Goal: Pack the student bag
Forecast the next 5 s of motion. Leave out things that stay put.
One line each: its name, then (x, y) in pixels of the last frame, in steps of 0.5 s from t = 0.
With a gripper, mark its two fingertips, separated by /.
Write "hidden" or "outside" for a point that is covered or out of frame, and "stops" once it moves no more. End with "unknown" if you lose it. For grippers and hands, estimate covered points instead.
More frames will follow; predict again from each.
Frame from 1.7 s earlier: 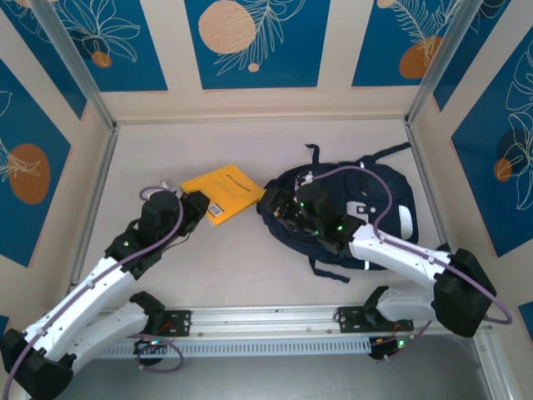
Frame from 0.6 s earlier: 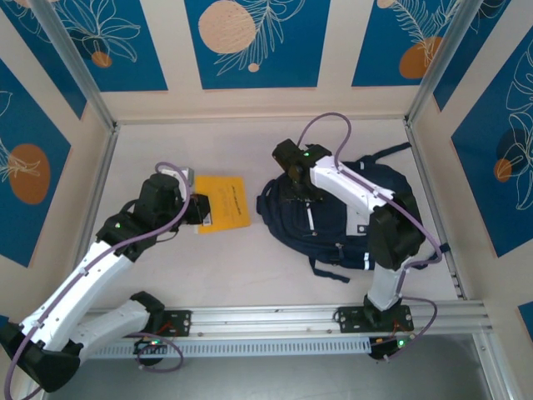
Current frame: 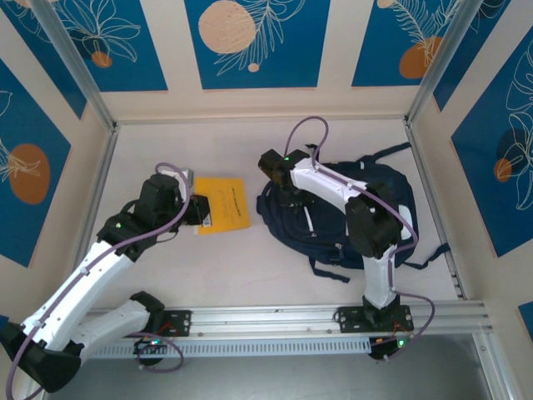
yellow book: (220, 205) (229, 205) (237, 206) (257, 201) (285, 204) (305, 208) (312, 209) hidden hidden hidden hidden
navy blue backpack: (341, 215) (338, 215) (335, 215) (328, 213) (324, 212) (323, 212) (322, 213) (320, 217) (317, 220) (316, 220) (314, 216)
robot's left gripper: (202, 203)/(206, 202) (204, 203)/(207, 202) (212, 204)/(215, 203) (237, 203)/(239, 201) (263, 202)/(265, 201) (311, 203)/(313, 202) (316, 210)/(327, 201) (252, 194)/(266, 185) (236, 191)/(252, 181) (262, 195)/(271, 191) (265, 207)/(268, 205)
robot's right gripper: (296, 204)/(308, 202) (304, 194)/(304, 194) (321, 191)/(321, 191) (322, 183)/(323, 184) (320, 182)/(321, 182) (319, 184)/(319, 184) (319, 186)/(320, 186) (312, 194)/(312, 194) (298, 211)/(312, 213) (359, 254)/(359, 254) (364, 246)/(367, 248)

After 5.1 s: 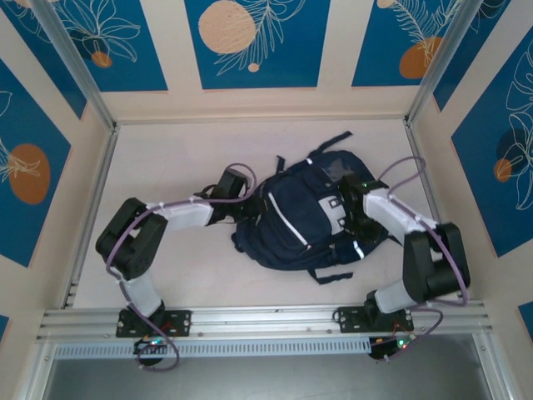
navy blue backpack: (313, 213) (277, 217) (272, 223) (268, 228) (274, 217) (281, 203) (281, 203) (281, 203) (281, 203) (283, 203) (278, 201)
robot's left gripper: (264, 212)/(267, 211) (285, 248)/(292, 247) (290, 240)/(299, 243) (221, 205)/(232, 203) (217, 214)/(229, 211) (228, 213)/(240, 207) (267, 190)/(282, 191) (283, 188)/(297, 191) (284, 190)/(298, 194) (291, 194)/(293, 194) (286, 190)/(286, 190)
robot's right gripper: (360, 237)/(364, 239) (303, 187)/(310, 189) (312, 183)/(325, 186) (271, 267)/(272, 267) (301, 241)/(303, 240) (306, 205)/(319, 208) (318, 227)/(329, 231) (327, 241)/(338, 246) (328, 242)/(339, 247) (327, 237)/(338, 243) (328, 225)/(339, 231)

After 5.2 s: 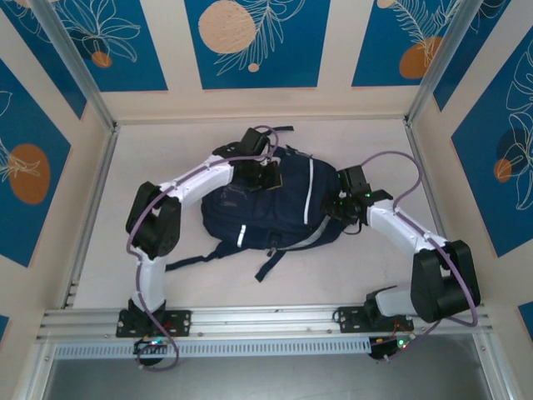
robot's left gripper: (278, 185)/(278, 185) (273, 170)/(273, 170) (271, 167)/(271, 167) (268, 168)/(268, 168) (269, 170)/(269, 170) (269, 170)/(269, 170) (269, 170)/(269, 170) (269, 171)/(269, 171) (259, 174)/(268, 164) (211, 217)/(223, 204) (210, 238)/(221, 226)
robot's right gripper: (324, 208)/(335, 212) (294, 239)/(300, 237) (273, 250)/(283, 246) (281, 237)/(286, 236) (301, 236)/(306, 235) (278, 244)/(285, 242) (277, 238)/(280, 238) (280, 239)/(283, 238) (281, 241)/(282, 240) (274, 239)/(274, 239) (271, 239)/(271, 239)

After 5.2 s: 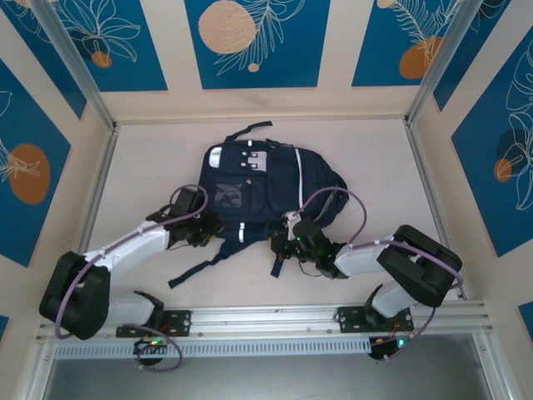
navy blue backpack: (268, 191) (268, 190) (267, 190) (267, 190) (269, 190) (270, 190) (269, 189) (267, 188) (265, 186) (261, 184) (257, 183)
robot's left gripper: (214, 234)/(220, 228) (216, 230)/(216, 230) (212, 226)/(212, 226) (214, 227)/(214, 227) (218, 227)/(218, 227) (218, 227)/(218, 227) (218, 226)/(218, 226) (214, 224)/(214, 224) (209, 217)/(209, 217) (201, 202)/(215, 192) (211, 232)/(228, 221)
robot's right gripper: (271, 240)/(271, 240) (276, 244)/(276, 244) (291, 241)/(291, 241) (275, 243)/(282, 241) (270, 239)/(282, 239) (275, 240)/(278, 240) (280, 242)/(281, 242) (290, 236)/(291, 236) (302, 235)/(302, 235) (265, 243)/(265, 243) (255, 242)/(256, 242)

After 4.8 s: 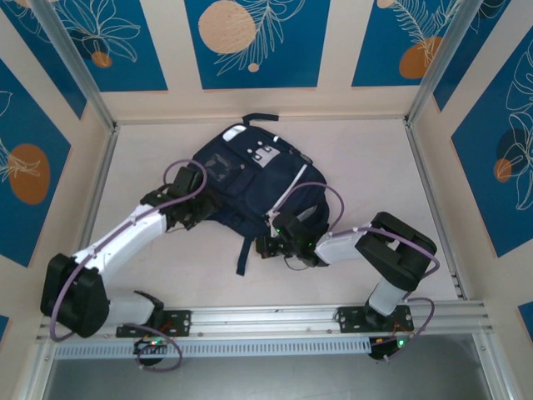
navy blue backpack: (257, 183) (257, 183) (257, 183) (256, 183) (253, 183) (248, 183) (242, 181) (242, 181) (239, 181) (235, 181) (231, 181)
robot's left gripper: (198, 217)/(215, 205) (230, 233)/(245, 225) (233, 236)/(245, 229) (241, 229)/(241, 229) (230, 224)/(230, 224) (202, 219)/(211, 212) (205, 241)/(219, 229) (221, 232)/(223, 230) (220, 229)/(220, 229) (211, 227)/(211, 227) (194, 228)/(208, 216)
robot's right gripper: (256, 243)/(256, 243) (256, 242)/(256, 241) (257, 240)/(257, 240) (267, 243)/(267, 243) (285, 238)/(285, 238) (267, 247)/(267, 247) (240, 242)/(240, 242) (241, 242)/(241, 242) (255, 241)/(255, 241) (278, 242)/(278, 242) (243, 244)/(243, 244)

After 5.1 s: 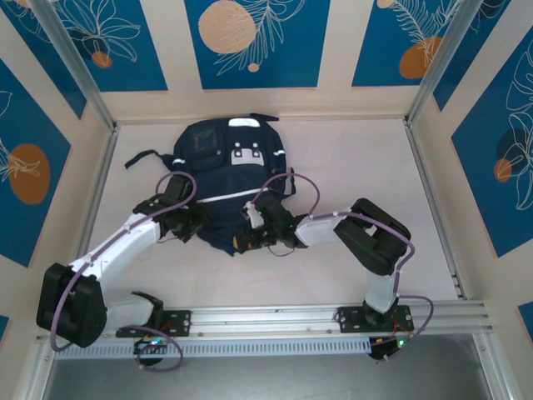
robot's left gripper: (195, 231)/(209, 219) (205, 238)/(210, 234) (202, 232)/(202, 232) (195, 234)/(202, 230) (212, 240)/(229, 231) (222, 236)/(222, 236) (227, 232)/(227, 232) (198, 229)/(219, 218) (198, 248)/(216, 235) (209, 240)/(209, 240) (209, 239)/(209, 239)
robot's right gripper: (236, 244)/(236, 244) (231, 245)/(231, 245) (248, 244)/(248, 244) (261, 241)/(261, 241) (234, 251)/(234, 251) (238, 249)/(238, 249) (257, 238)/(257, 238) (250, 237)/(250, 237) (229, 244)/(230, 244) (234, 244)/(234, 244) (251, 235)/(251, 235)

